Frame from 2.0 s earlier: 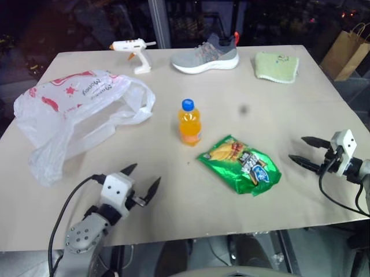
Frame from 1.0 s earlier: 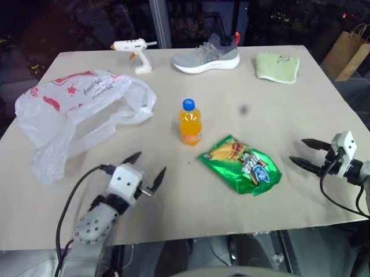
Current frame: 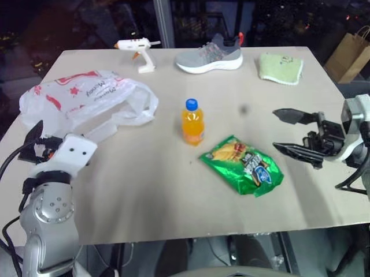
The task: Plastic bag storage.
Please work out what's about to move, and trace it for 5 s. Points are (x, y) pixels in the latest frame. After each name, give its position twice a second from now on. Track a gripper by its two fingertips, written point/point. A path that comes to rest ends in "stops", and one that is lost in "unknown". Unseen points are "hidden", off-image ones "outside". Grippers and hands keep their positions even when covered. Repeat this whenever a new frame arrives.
white plastic bag with red print: (83, 115) (83, 112) (107, 102) (127, 105) (145, 102) (182, 100) (171, 85) (175, 91) (176, 91) (180, 100) (179, 101)
orange soda bottle with blue cap: (190, 123) (190, 123) (190, 123) (190, 123) (207, 116) (247, 97) (244, 59) (187, 81) (187, 107) (206, 113) (202, 114)
green chip packet: (242, 165) (242, 165) (242, 165) (242, 165) (242, 165) (242, 165) (242, 165) (242, 165) (242, 165) (242, 165) (234, 164)
left gripper: (42, 120)/(83, 134) (68, 123)/(75, 126) (121, 104)/(125, 106) (143, 92)/(147, 94) (155, 84)/(158, 86) (207, 79)/(210, 81) (139, 48)/(142, 50) (146, 62)/(149, 64) (136, 54)/(139, 55) (136, 59)/(139, 61) (138, 61)/(140, 63)
right gripper: (272, 144)/(272, 112) (267, 141)/(269, 111) (231, 137)/(241, 113) (193, 131)/(209, 111) (194, 119)/(213, 103) (238, 96)/(256, 88) (232, 58)/(251, 51) (177, 76)/(195, 70) (187, 91)/(205, 78) (260, 162)/(269, 141) (252, 187)/(259, 167)

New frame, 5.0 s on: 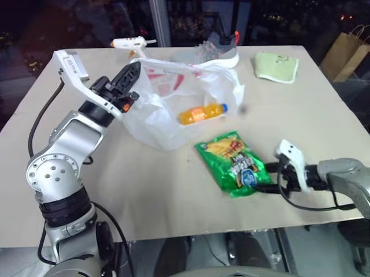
white plastic bag with red print: (179, 101) (180, 101) (182, 102) (183, 102) (185, 102) (187, 104) (183, 104) (180, 103) (178, 103) (176, 103) (175, 103)
green chip packet: (234, 164) (237, 149) (239, 135) (235, 124) (187, 103) (183, 106) (180, 106) stops
left gripper: (138, 61)/(140, 63) (141, 65)/(143, 67) (144, 68)/(146, 70) (148, 72)/(150, 74) (169, 83)/(172, 85) (162, 76)/(164, 78) (160, 78)/(162, 80) (161, 87)/(167, 92) (162, 96)/(172, 104) (168, 118)/(180, 128) (166, 118)/(175, 123)
right gripper: (252, 187)/(259, 167) (255, 168)/(259, 155) (257, 149)/(260, 142) (251, 135)/(253, 132) (195, 113)/(197, 109) (210, 119)/(220, 102) (236, 88)/(254, 78) (232, 87)/(244, 80) (227, 85)/(234, 81) (223, 84)/(226, 83) (220, 87)/(223, 84)

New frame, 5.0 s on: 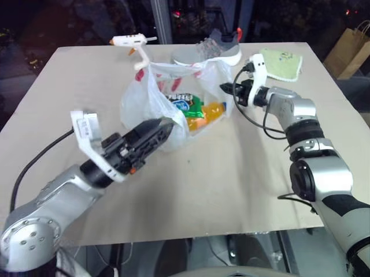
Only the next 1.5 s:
white plastic bag with red print: (175, 103) (177, 104) (173, 99) (190, 75)
orange soda bottle with blue cap: (202, 117) (201, 117) (200, 114) (208, 104)
green chip packet: (180, 106) (180, 106) (179, 106) (203, 79)
left gripper: (166, 118)/(175, 123) (187, 110)/(191, 112) (186, 98)/(188, 100) (134, 16)/(138, 20)
right gripper: (220, 87)/(223, 84) (217, 88)/(220, 86) (218, 89)/(221, 88) (264, 42)/(268, 37)

